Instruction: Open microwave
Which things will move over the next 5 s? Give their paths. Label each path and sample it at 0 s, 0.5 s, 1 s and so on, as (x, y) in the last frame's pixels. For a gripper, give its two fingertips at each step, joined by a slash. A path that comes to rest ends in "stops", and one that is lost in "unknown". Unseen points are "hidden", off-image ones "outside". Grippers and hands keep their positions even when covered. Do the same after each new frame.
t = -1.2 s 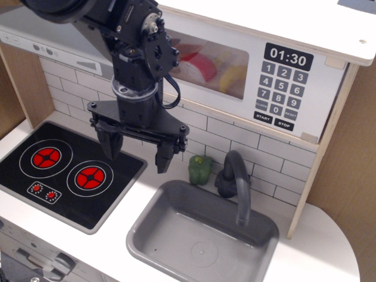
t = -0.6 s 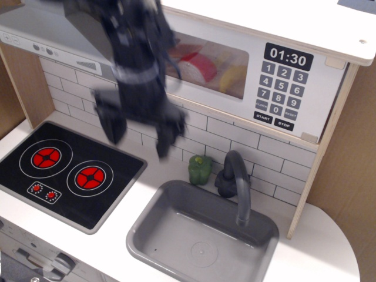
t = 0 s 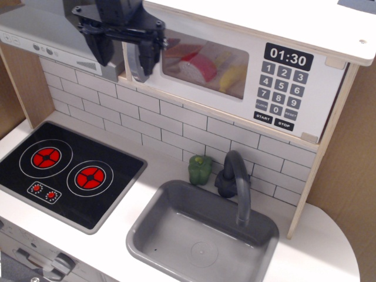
white microwave door: (229, 71) (229, 71) (229, 71) (229, 71) (225, 76) (220, 82) (215, 89) (215, 89) (215, 89) (215, 90) (209, 110)
black robot gripper: (104, 66)/(147, 76) (103, 61)/(145, 71) (116, 58)/(144, 65) (122, 57)/(138, 61) (115, 68)/(129, 71) (82, 101)/(108, 108) (34, 147)/(79, 162) (1, 98)/(47, 103) (24, 72)/(73, 72) (74, 80)/(121, 83) (90, 111)/(138, 119)

